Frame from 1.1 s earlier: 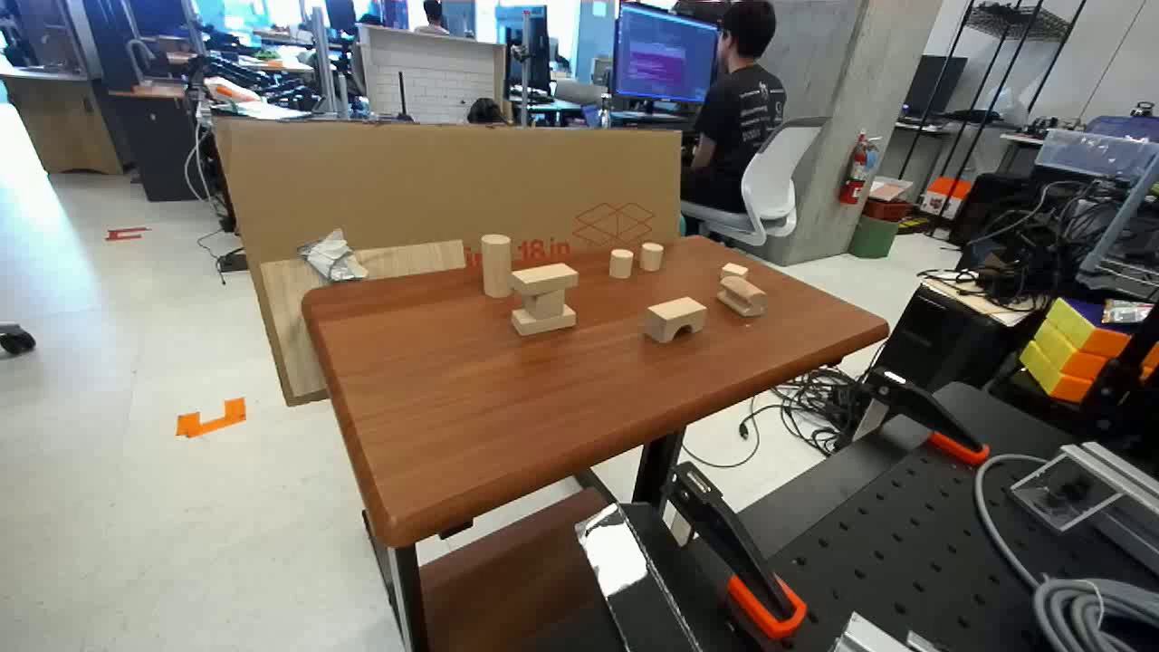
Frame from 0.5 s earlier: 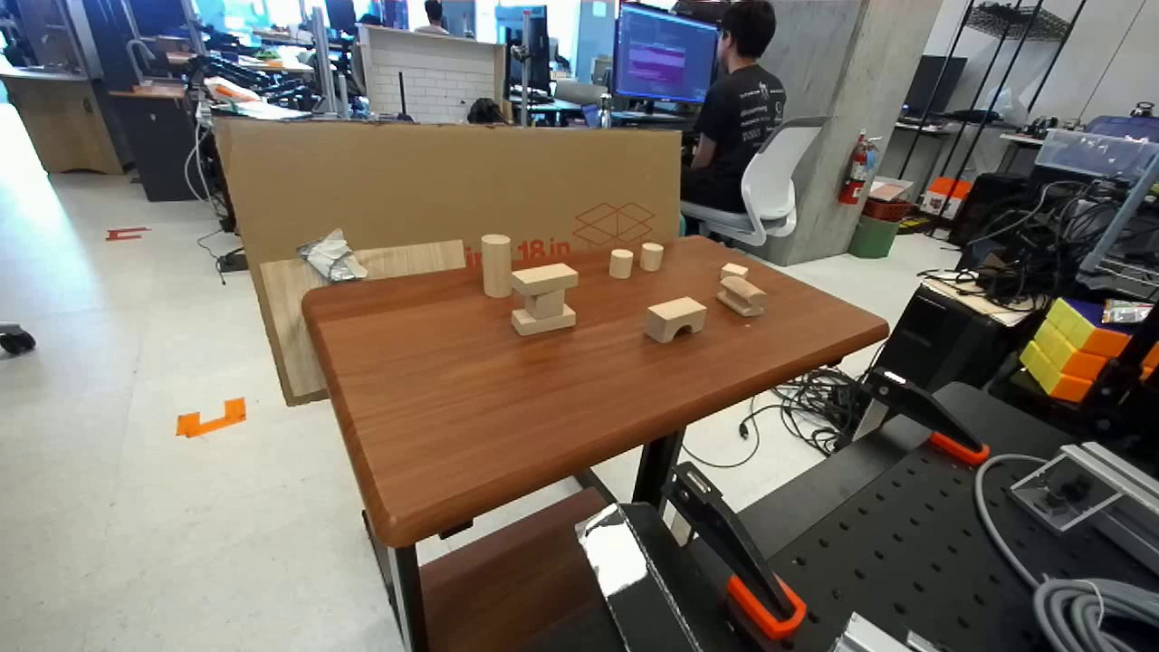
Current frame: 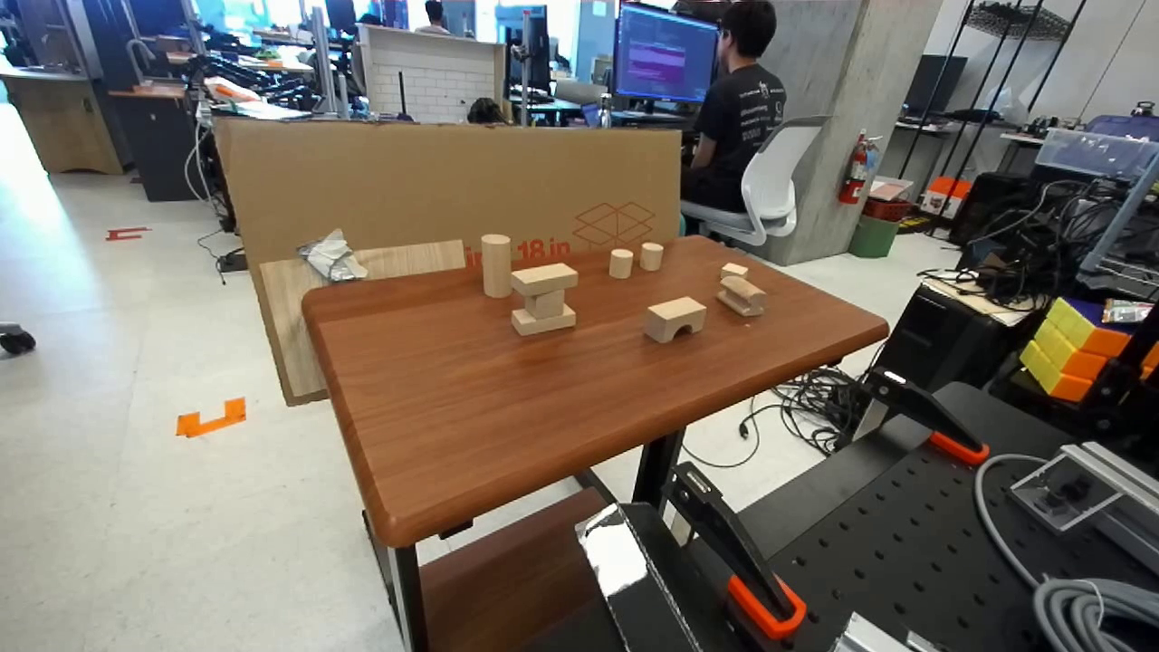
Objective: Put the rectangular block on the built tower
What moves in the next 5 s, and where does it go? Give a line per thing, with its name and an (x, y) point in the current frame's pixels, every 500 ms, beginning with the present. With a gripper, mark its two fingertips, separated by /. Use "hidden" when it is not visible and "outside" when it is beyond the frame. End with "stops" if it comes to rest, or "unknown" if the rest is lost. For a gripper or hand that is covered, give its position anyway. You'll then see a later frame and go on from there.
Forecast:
wooden arch block: (675, 321) (675, 321) (675, 321) (675, 321) (675, 321) (675, 321) (675, 321) (671, 312) (648, 269) (626, 226) (589, 189)
gripper: outside (786, 98)/(700, 103) (753, 174)/(677, 183) (748, 218)/(679, 230) (755, 248)/(692, 263) (743, 275)/(682, 292) (725, 297)/(666, 315) (713, 306)/(655, 326) (691, 304)/(650, 318) (660, 232)/(613, 240) (615, 182)/(561, 186)

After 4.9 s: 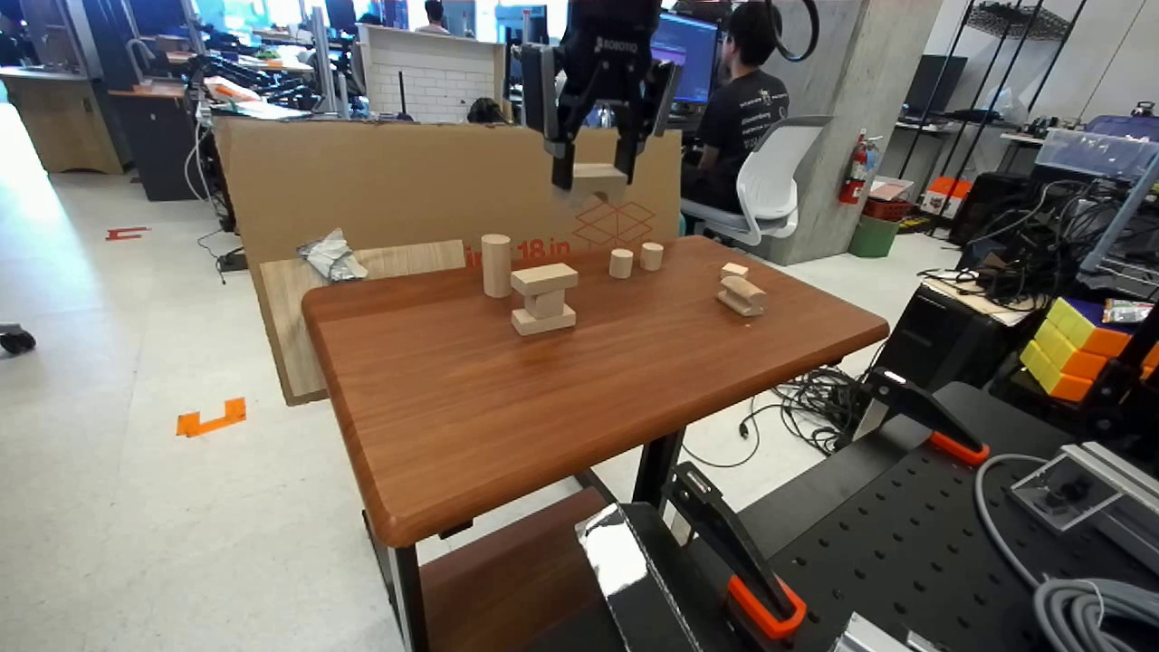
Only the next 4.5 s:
wooden arch block: (590, 187) (578, 204) (563, 221) (556, 233) (548, 246) (545, 248) stops
gripper: (619, 182)/(565, 187) (609, 201)/(553, 208) (593, 216)/(535, 224) (586, 225)/(529, 233) (579, 243)/(521, 253) (576, 242)/(517, 251) (579, 246)/(521, 256) (581, 246)/(516, 257) (581, 224)/(498, 236) (624, 134)/(532, 134)

